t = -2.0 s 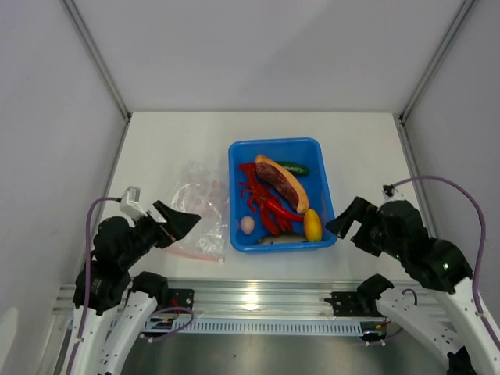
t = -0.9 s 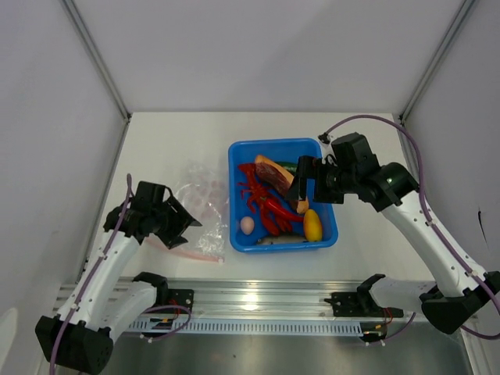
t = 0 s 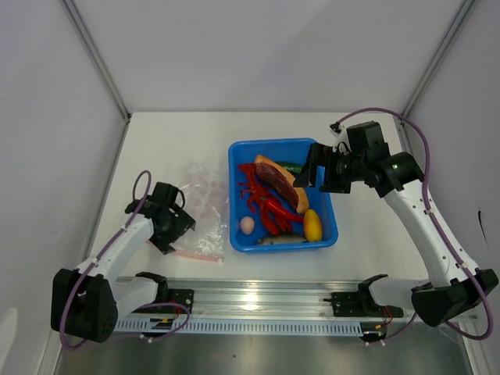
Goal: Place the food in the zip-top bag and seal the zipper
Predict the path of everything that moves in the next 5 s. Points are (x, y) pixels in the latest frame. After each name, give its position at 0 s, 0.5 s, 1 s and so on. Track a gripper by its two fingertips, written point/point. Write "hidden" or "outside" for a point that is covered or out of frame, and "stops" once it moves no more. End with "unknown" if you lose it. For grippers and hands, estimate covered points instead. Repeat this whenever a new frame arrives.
clear zip-top bag: (195, 213) (195, 213) (199, 202) (199, 196) (196, 196) (195, 196) (195, 196) (195, 195) (199, 183) (214, 161) (209, 174)
robot's left gripper: (174, 249)/(191, 231) (173, 251)/(190, 233) (184, 244)/(192, 236) (178, 209)/(178, 209) (168, 224)/(175, 218) (119, 203)/(132, 180) (105, 213)/(119, 188) (111, 217)/(128, 194) (114, 217)/(131, 195) (143, 225)/(157, 213) (173, 206)/(188, 197)
robot's right gripper: (295, 184)/(318, 189) (295, 187)/(318, 192) (295, 187)/(318, 191) (270, 186)/(293, 184) (230, 195)/(252, 184) (193, 222)/(209, 202) (184, 237)/(195, 216) (186, 225)/(196, 207) (193, 207)/(193, 207) (208, 163)/(208, 163) (209, 184)/(209, 184)

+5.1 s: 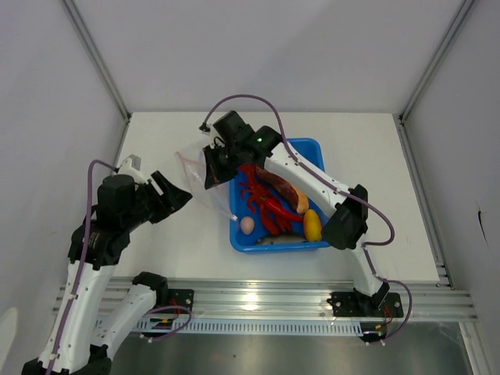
clear zip-top bag: (208, 177) (204, 178) (195, 176) (196, 177) (205, 181) (204, 183) (202, 186) (203, 190) (203, 192) stops
red toy lobster: (262, 198) (262, 198) (262, 198) (262, 198) (262, 198) (262, 198) (262, 198) (262, 198) (262, 198) (262, 198) (277, 182)
meat slab with orange rind: (283, 183) (283, 183) (283, 183) (283, 183) (283, 183) (283, 183) (283, 183) (285, 185) (288, 188) stops
red chili pepper: (284, 212) (284, 212) (284, 212) (284, 212) (284, 212) (284, 212) (284, 212) (284, 212) (284, 211) (284, 208) (295, 212)
robot's left gripper: (175, 204)/(190, 195) (187, 197)/(203, 190) (177, 175)/(177, 175) (185, 183)/(185, 183) (193, 186)/(193, 186) (194, 183)/(194, 183) (193, 187)/(193, 187) (195, 193)/(195, 193) (195, 193)/(195, 193) (196, 195)/(196, 195) (200, 194)/(200, 194)
robot's right gripper: (207, 187)/(207, 187) (205, 188)/(205, 188) (213, 171)/(213, 171) (228, 172)/(228, 172) (230, 176)/(249, 175) (260, 165)/(280, 164) (251, 171)/(261, 169) (239, 175)/(252, 174) (246, 181)/(261, 179) (251, 178)/(258, 177) (258, 152)/(264, 152)

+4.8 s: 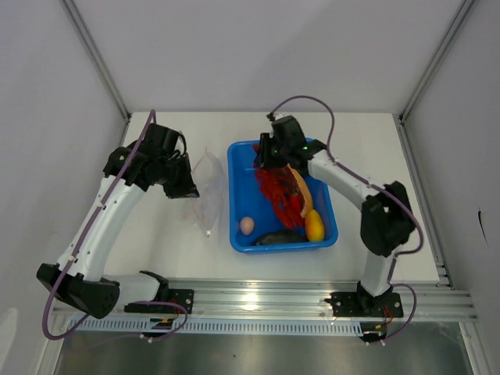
clear zip-top bag: (204, 193) (211, 193) (216, 196) (218, 200) (219, 203) (221, 203) (224, 202) (227, 203) (230, 207) (233, 212) (232, 217)
red toy lobster: (277, 187) (276, 168) (268, 130) (249, 117) (241, 116) (242, 126) (244, 140) (243, 153) (239, 165) (236, 177) (233, 185)
robot's left gripper: (198, 195)/(198, 195) (210, 192)/(210, 192) (223, 190)/(223, 190) (229, 190)/(229, 190) (231, 191)/(231, 191) (229, 189)/(229, 189) (230, 185)/(230, 185) (231, 182)/(231, 182) (232, 177)/(232, 177) (232, 176)/(232, 176) (229, 175)/(229, 175)
robot's right gripper: (256, 163)/(263, 163) (255, 133)/(261, 134) (273, 78)/(275, 79) (243, 73)/(244, 73) (242, 69)/(243, 69) (241, 90)/(242, 91) (241, 98)/(242, 98) (234, 115)/(235, 115) (223, 128)/(227, 129) (217, 138)/(221, 137) (215, 149)/(220, 148)

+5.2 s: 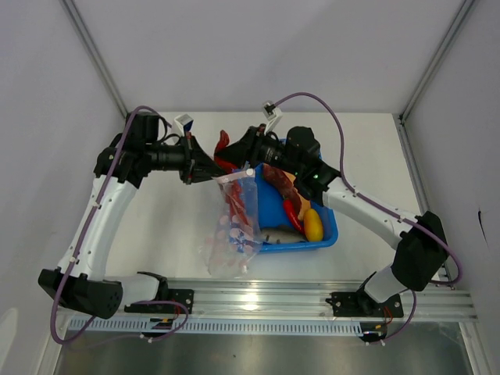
clear zip-top bag: (232, 219) (230, 223) (227, 228) (221, 231) (216, 232) (216, 233) (211, 233) (215, 237) (217, 236) (220, 235) (228, 242)
red toy lobster: (233, 187) (230, 191) (228, 194) (227, 197) (224, 199) (223, 199) (212, 193) (211, 199) (214, 205) (215, 200) (218, 215)
robot's left gripper: (227, 174)/(227, 174) (227, 174)/(227, 174) (226, 179)/(226, 179) (224, 184)/(224, 184) (223, 185)/(223, 185) (223, 186)/(223, 186) (221, 189)/(221, 189) (220, 192)/(220, 192) (220, 190)/(220, 190) (220, 191)/(220, 191) (223, 185)/(223, 185)
robot's right gripper: (216, 153)/(224, 150) (219, 146)/(236, 141) (243, 127)/(260, 126) (250, 151)/(261, 151) (232, 152)/(242, 150) (225, 159)/(231, 159) (220, 150)/(222, 150) (209, 157)/(211, 157) (210, 170)/(212, 170) (209, 150)/(212, 150) (208, 169)/(211, 168)

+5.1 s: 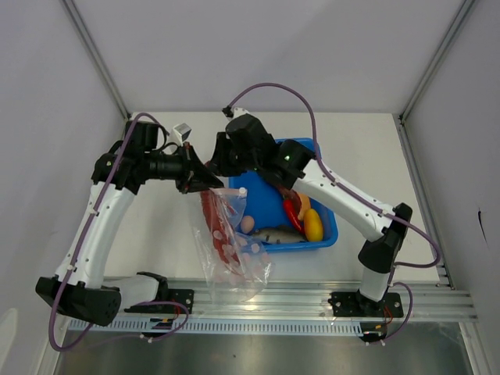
clear zip-top bag: (229, 244) (240, 245) (241, 242) (240, 237) (236, 228) (219, 196) (213, 186) (207, 189) (204, 193) (205, 200) (205, 204)
red toy lobster: (219, 218) (238, 223) (236, 213) (235, 214) (231, 213) (216, 203) (213, 199) (206, 205) (202, 212) (202, 217) (200, 218)
robot's left gripper: (223, 185)/(223, 185) (221, 186)/(221, 186) (219, 190)/(219, 190) (219, 191)/(219, 191) (218, 183)/(218, 183) (217, 170)/(217, 170) (211, 179)/(211, 179) (195, 181)/(195, 181) (196, 178)/(196, 178) (200, 185)/(200, 185) (203, 186)/(203, 186)
robot's right gripper: (209, 168)/(211, 168) (228, 174)/(230, 174) (230, 164)/(232, 164) (228, 159)/(230, 159) (220, 165)/(222, 165) (218, 180)/(234, 178) (236, 165)/(252, 163) (258, 176)/(275, 174) (272, 172)/(293, 167) (265, 168)/(283, 157) (263, 169)/(274, 162)

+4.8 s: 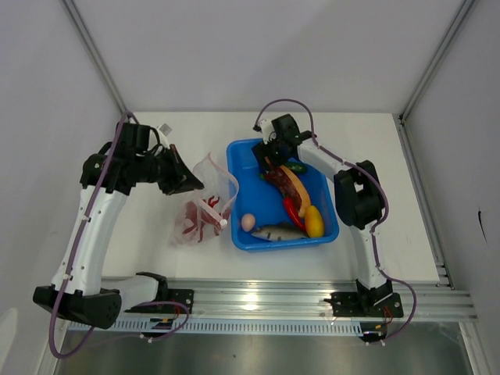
clear zip-top bag: (205, 204) (204, 205) (204, 205) (206, 204) (208, 203) (212, 199) (218, 199) (228, 225) (235, 225) (227, 214) (225, 211)
red toy lobster: (201, 218) (198, 218) (198, 217) (200, 215) (202, 213) (206, 213) (208, 213) (218, 237) (223, 240) (213, 224) (212, 222)
meat slab with orange rind: (287, 185) (288, 189) (286, 174) (281, 163) (265, 160) (246, 168) (234, 191) (242, 218) (247, 221) (237, 218) (238, 207)
robot's left gripper: (202, 186)/(202, 186) (204, 187)/(204, 187) (208, 186)/(208, 186) (217, 182)/(217, 182) (224, 181)/(224, 181) (224, 181)/(224, 181) (227, 173)/(227, 173) stops
robot's right gripper: (262, 171)/(276, 161) (269, 165)/(269, 165) (278, 136)/(279, 136) (299, 121)/(301, 122) (291, 119)/(293, 120) (261, 129)/(263, 130) (245, 153)/(247, 153) (239, 174)/(241, 174) (241, 176)/(248, 176) (248, 189)/(255, 188) (251, 187)/(257, 187)

